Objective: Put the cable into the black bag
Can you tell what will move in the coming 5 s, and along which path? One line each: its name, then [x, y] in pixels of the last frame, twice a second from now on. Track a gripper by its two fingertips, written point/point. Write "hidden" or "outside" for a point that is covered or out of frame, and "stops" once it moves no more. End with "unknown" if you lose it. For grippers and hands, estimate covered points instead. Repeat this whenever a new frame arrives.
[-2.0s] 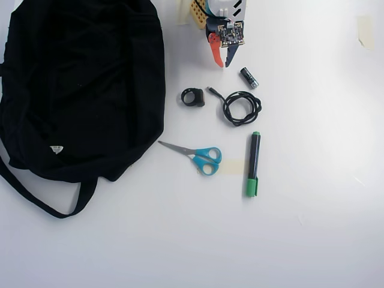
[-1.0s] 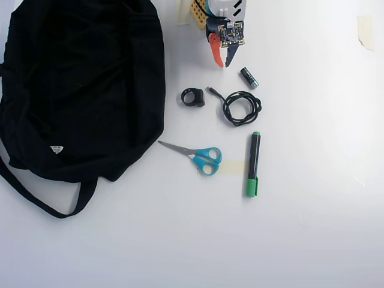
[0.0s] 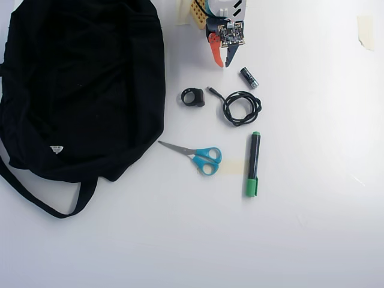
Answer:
orange and blue gripper: [222, 67]/[227, 67] [228, 91]/[233, 92] [233, 116]/[240, 117] [239, 141]/[247, 142] [235, 151]/[243, 152] [240, 152]/[248, 153] [249, 142]/[258, 143] [245, 118]/[253, 117] [241, 96]/[249, 96] [240, 89]/[249, 89] [235, 88]/[248, 87]

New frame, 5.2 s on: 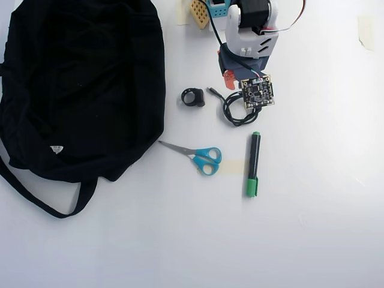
coiled black cable: [240, 107] [240, 107] [240, 107] [240, 107] [241, 106] [243, 103] [246, 99] [245, 102] [240, 105] [225, 91] [204, 83]
small black battery: hidden hidden hidden hidden hidden hidden hidden hidden [270, 55] [278, 48] [282, 43]
orange and blue gripper: [233, 89]/[248, 88] [211, 101]/[246, 88] [210, 108]/[246, 92] [209, 116]/[246, 97] [212, 117]/[245, 101] [222, 112]/[244, 101] [232, 107]/[242, 101] [236, 108]/[242, 104] [233, 110]/[239, 105] [219, 95]/[225, 93] [196, 81]/[202, 82]

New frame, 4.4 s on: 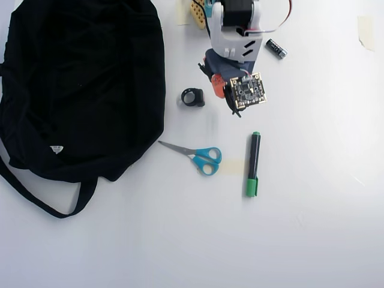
coiled black cable: [229, 93] [208, 85] [188, 76] [147, 62] [93, 37] [83, 39] stops
small black battery: [277, 49] [281, 44] [286, 40] [284, 41] [279, 46] stops
orange and blue gripper: [223, 98]/[230, 95] [200, 84]/[207, 84] [177, 71]/[184, 73] [135, 47]/[142, 55] [84, 21]/[88, 32] [75, 36]/[82, 48] [113, 52]/[128, 63] [173, 46]/[178, 49] [197, 56]/[203, 58] [211, 60]/[216, 62] [212, 62]/[216, 64]

